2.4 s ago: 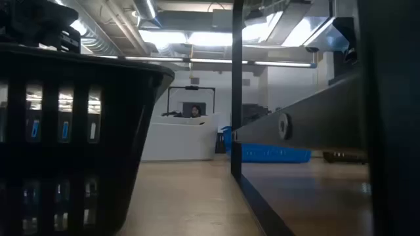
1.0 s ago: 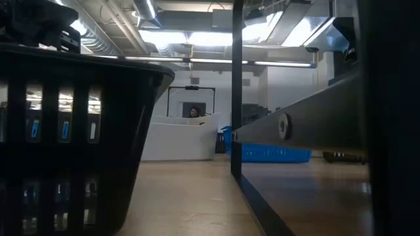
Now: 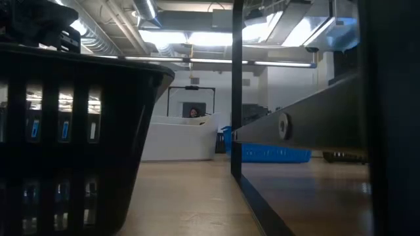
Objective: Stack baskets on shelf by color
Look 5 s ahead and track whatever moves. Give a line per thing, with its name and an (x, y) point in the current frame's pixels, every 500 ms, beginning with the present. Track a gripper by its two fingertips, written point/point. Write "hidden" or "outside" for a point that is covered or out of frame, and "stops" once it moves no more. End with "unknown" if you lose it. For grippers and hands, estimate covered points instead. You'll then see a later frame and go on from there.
small white plastic basket: hidden hidden hidden hidden hidden hidden hidden hidden (318, 97) (323, 47) hidden
robot's right gripper: outside (316, 16)/(316, 16) (323, 34)/(324, 36) (324, 49)/(322, 54) (340, 95)/(331, 97) (340, 125)/(331, 124) (338, 140)/(330, 138) (333, 136)/(333, 136) (320, 87)/(320, 87) (344, 3)/(344, 3) outside

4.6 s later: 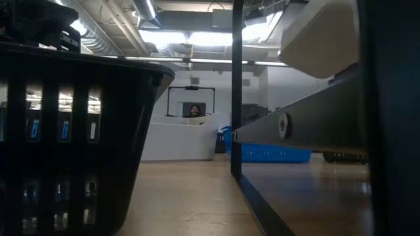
robot's left gripper: (73, 12)/(73, 12) (77, 14)/(77, 14) (90, 18)/(90, 18) outside outside outside outside stops

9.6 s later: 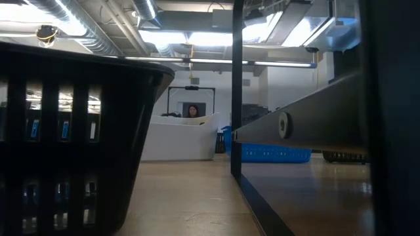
robot's left gripper: outside outside outside (86, 13)/(86, 13) (68, 24)/(68, 24) (61, 32)/(61, 32) (62, 41)/(62, 41) (70, 47)/(70, 44) (62, 59)/(62, 57) (41, 96)/(40, 95) (37, 113)/(37, 113)

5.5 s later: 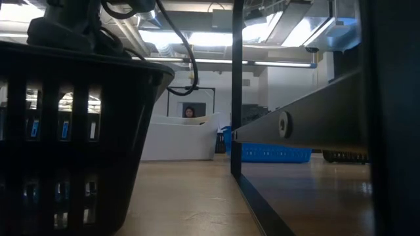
small blue plastic basket: (50, 131) (50, 131) (50, 131) (50, 126) (68, 95) (139, 43) (172, 21) (173, 20) (174, 20) (172, 24) (172, 25)
robot's left gripper: (43, 113)/(42, 114) (49, 115)/(49, 115) (43, 126)/(43, 128) (29, 140)/(29, 141) (50, 82)/(50, 82) (128, 48)/(128, 48) (152, 30)/(152, 30) (154, 29)/(154, 29) (155, 28)/(155, 28) (154, 31)/(154, 31) (158, 31)/(156, 33)
robot's right gripper: outside outside outside outside outside outside outside outside (192, 2)/(196, 6) (190, 16)/(191, 17) (189, 15)/(190, 15)

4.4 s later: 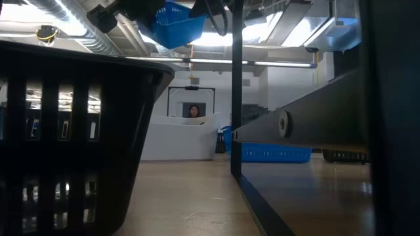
small blue plastic basket: (173, 24) (172, 25) (172, 26) (170, 28) (173, 28) (172, 28) (171, 28) (169, 25) (168, 22) (173, 16) (178, 12)
robot's left gripper: (153, 30)/(153, 30) (159, 30)/(157, 32) (157, 34)/(156, 35) (162, 38)/(161, 39) (171, 36)/(169, 37) (169, 40)/(168, 41) (170, 45)/(163, 50) (178, 44)/(172, 49) (185, 44)/(179, 49) (179, 34)/(172, 39) (177, 7)/(171, 13)
robot's right gripper: (190, 16)/(193, 18) (189, 14)/(190, 15) (189, 14)/(189, 15) (189, 15)/(189, 15) (190, 15)/(190, 15) (190, 16)/(190, 16) (191, 16)/(191, 16) (191, 16)/(191, 16) (190, 15)/(191, 15) (196, 24)/(196, 24) (201, 12)/(201, 12)

